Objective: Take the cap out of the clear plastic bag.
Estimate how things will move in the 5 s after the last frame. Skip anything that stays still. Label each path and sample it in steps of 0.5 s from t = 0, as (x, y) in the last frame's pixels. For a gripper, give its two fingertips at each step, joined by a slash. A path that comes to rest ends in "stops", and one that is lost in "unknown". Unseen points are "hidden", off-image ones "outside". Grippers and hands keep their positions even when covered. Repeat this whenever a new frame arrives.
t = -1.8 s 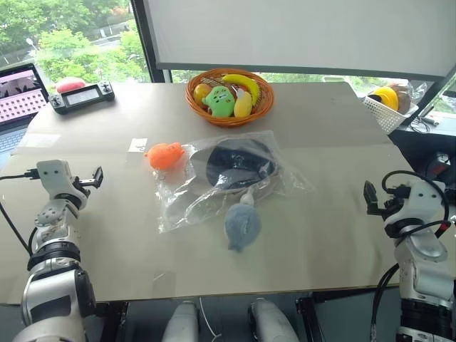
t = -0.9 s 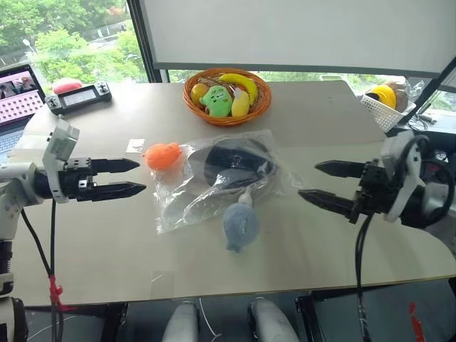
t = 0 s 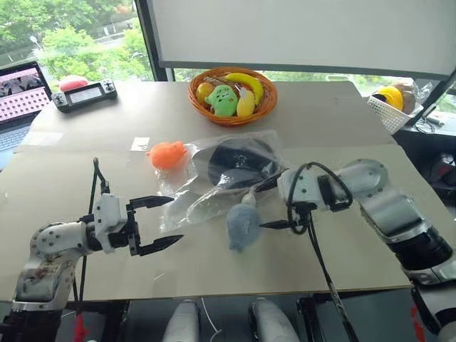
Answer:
blue-grey plush toy: (242, 224) (241, 224) (240, 222) (242, 208) (244, 185) (366, 146) (371, 156) (376, 165) (379, 167) stops
left gripper: (175, 199)/(184, 236) (183, 199)/(193, 234) (187, 197)/(197, 233) (188, 197)/(198, 233) (190, 197)/(199, 232) (195, 191)/(207, 226) (195, 193)/(208, 227) (196, 194)/(209, 229) (184, 182)/(202, 212) (162, 166)/(184, 190) (145, 145)/(170, 162)
right gripper: (259, 225)/(253, 191) (244, 237)/(232, 207) (242, 229)/(234, 213) (246, 214)/(246, 197) (251, 191)/(262, 172) (366, 152)/(370, 143) (367, 156)/(374, 149) (373, 140)/(400, 131) (280, 185)/(302, 163) (236, 200)/(257, 174) (232, 197)/(255, 172)

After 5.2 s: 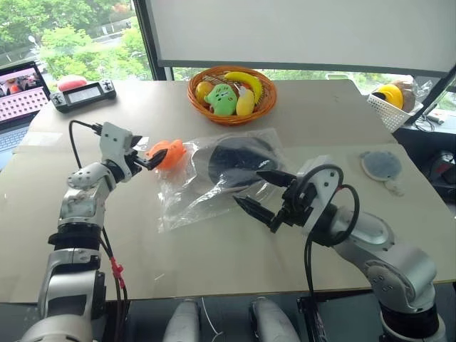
orange plush toy: (165, 155) (160, 149) (152, 141) (128, 125) (130, 133) (132, 140) (136, 141) stops
left gripper: (142, 136)/(167, 150) (150, 150)/(173, 160) (146, 147)/(162, 152) (120, 138)/(134, 141) (110, 143)/(129, 148) (100, 148)/(124, 155) (102, 155)/(129, 163) (108, 173)/(127, 187) (113, 185)/(127, 204) (118, 185)/(133, 204) (119, 183)/(133, 202)
right gripper: (233, 196)/(256, 172) (232, 196)/(255, 171) (231, 197)/(255, 172) (230, 196)/(254, 170) (230, 191)/(254, 164) (231, 185)/(255, 157) (231, 190)/(253, 162) (232, 211)/(247, 179) (233, 225)/(239, 194) (241, 199)/(242, 190) (245, 194)/(247, 190)

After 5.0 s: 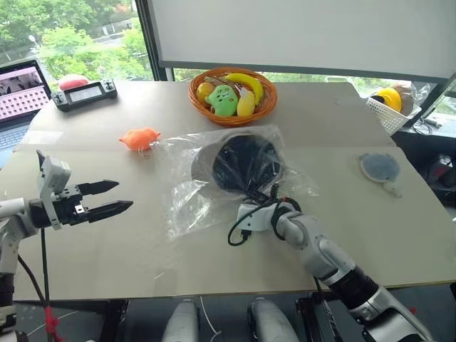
clear plastic bag: (228, 177) (215, 190) (202, 202) (198, 200) (200, 199) (199, 196) (206, 194) (209, 195) (212, 193) (223, 190) (229, 184)
beige cap with dark lining: (239, 166) (223, 172) (208, 179) (202, 181) (206, 182) (207, 181) (214, 180) (216, 179) (217, 178) (225, 175) (234, 170)
left gripper: (119, 183)/(133, 202) (123, 182)/(137, 200) (127, 180)/(140, 198) (126, 182)/(140, 200) (133, 182)/(145, 200) (129, 164)/(142, 185) (147, 194)/(144, 225) (183, 193)/(180, 216) (203, 193)/(202, 197) (234, 184)/(233, 188) (235, 173)/(234, 175)
right gripper: (245, 194)/(247, 190) (239, 192)/(240, 188) (232, 190)/(233, 187) (223, 183)/(224, 180) (266, 185)/(259, 162) (268, 197)/(285, 165) (236, 212)/(257, 190) (238, 214)/(260, 191) (235, 215)/(255, 189) (227, 226)/(237, 191) (230, 217)/(243, 189)

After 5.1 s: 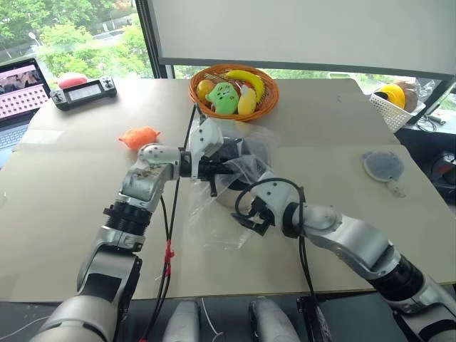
clear plastic bag: (229, 182) (229, 180) (231, 180) (229, 182) (229, 184) (229, 179) (228, 175) (227, 183) (226, 191) (223, 196) (220, 201)
beige cap with dark lining: (236, 169) (234, 167) (236, 167) (235, 171) (237, 181) (244, 187) (259, 202) (291, 153) (327, 91) (287, 123) (264, 166)
left gripper: (234, 170)/(233, 172) (239, 170)/(238, 172) (239, 173)/(239, 175) (240, 177)/(239, 180) (242, 184)/(240, 187) (236, 177)/(235, 180) (238, 170)/(237, 172) (232, 183)/(231, 186) (228, 199)/(227, 201) (226, 202)/(225, 204) (225, 196)/(224, 208)
right gripper: (231, 214)/(246, 188) (235, 208)/(247, 183) (243, 199)/(247, 192) (249, 195)/(251, 191) (248, 206)/(250, 201) (250, 213)/(253, 209) (274, 202)/(280, 197) (326, 164)/(333, 159) (384, 117)/(389, 113) (339, 148)/(344, 145) (303, 185)/(309, 184)

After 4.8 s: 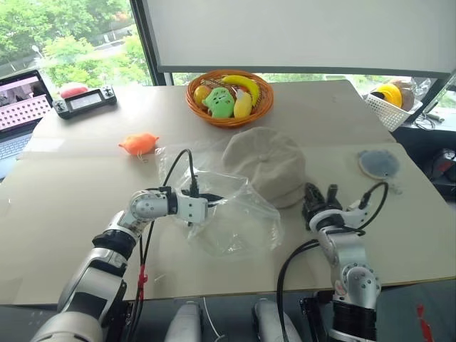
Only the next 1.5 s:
left gripper: (224, 198)/(222, 201) (227, 192)/(226, 219) (180, 156)/(193, 172) (129, 143)/(155, 145)
right gripper: (306, 185)/(311, 184) (299, 184)/(306, 183) (339, 184)/(360, 191) (359, 185)/(393, 193)

